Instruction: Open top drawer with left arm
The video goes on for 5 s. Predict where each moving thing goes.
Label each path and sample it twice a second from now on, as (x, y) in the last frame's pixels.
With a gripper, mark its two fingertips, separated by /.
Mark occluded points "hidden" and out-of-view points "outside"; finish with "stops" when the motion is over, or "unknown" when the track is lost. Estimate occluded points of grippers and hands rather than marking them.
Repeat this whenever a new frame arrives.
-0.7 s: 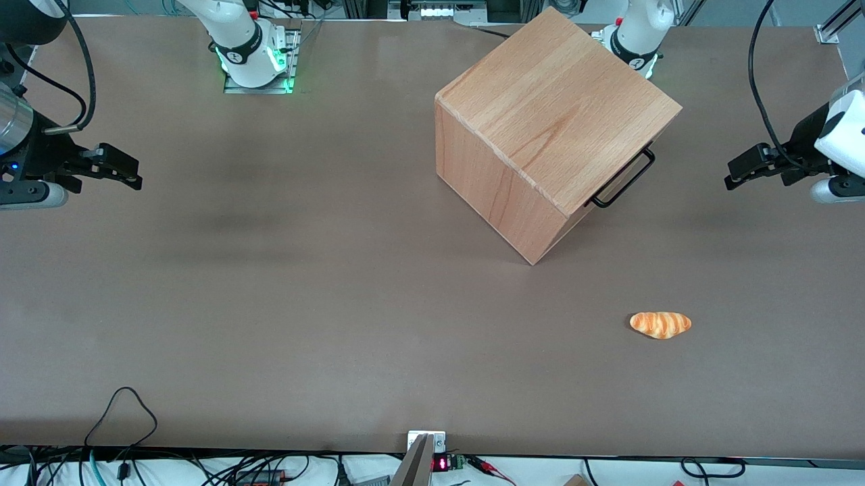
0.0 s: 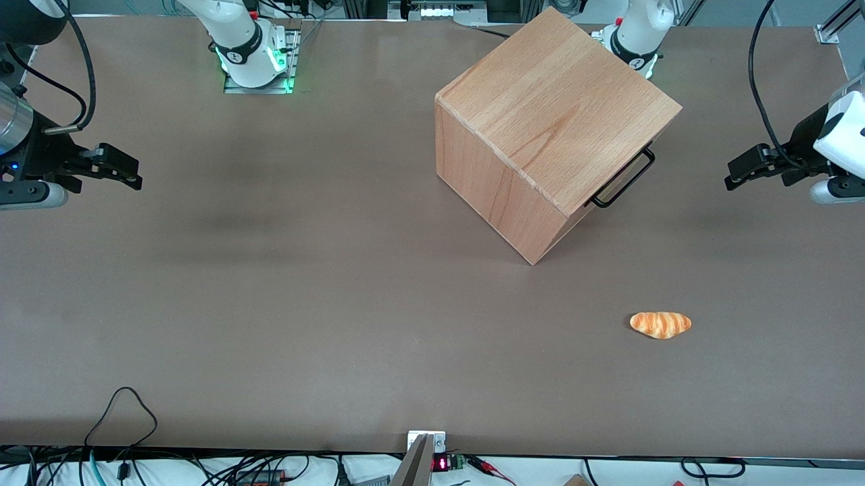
wooden top drawer with black handle: (564, 134) (564, 134) (564, 134) (564, 134) (564, 134) (564, 134) (564, 134) (564, 134) (564, 134) (564, 134) (577, 147)
right gripper: (727, 186)/(730, 167) (718, 183)/(721, 162) (708, 179)/(711, 157) (692, 171)/(696, 154) (669, 170)/(673, 154) (637, 175)/(643, 162) (631, 175)/(637, 163) (625, 176)/(631, 165) (620, 180)/(627, 169) (619, 182)/(626, 170) (631, 195)/(638, 183)

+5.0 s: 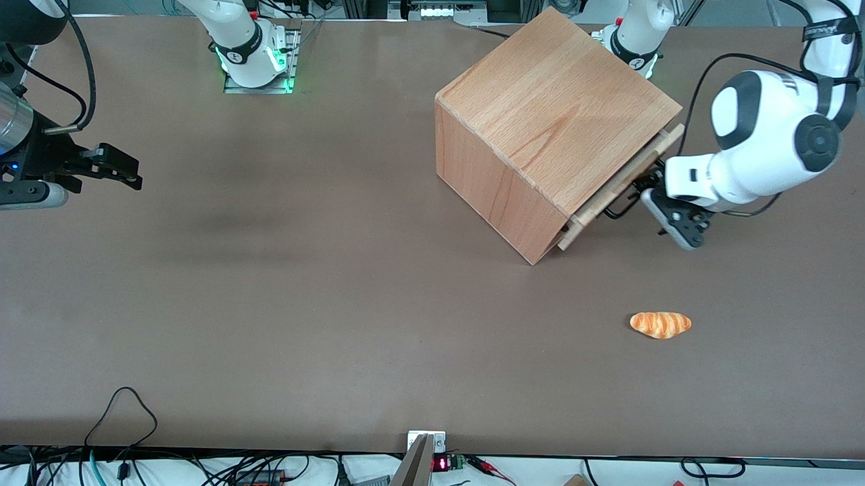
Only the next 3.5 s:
wooden top drawer with black handle: (576, 146) (604, 169) (632, 193) (646, 204) stops
right gripper: (630, 194)/(637, 182) (659, 215)/(665, 203) (689, 235)/(694, 223) (705, 244)/(710, 231) (705, 239)/(712, 225) (725, 214)/(731, 196) (746, 186)/(753, 165) (760, 169)/(766, 146)

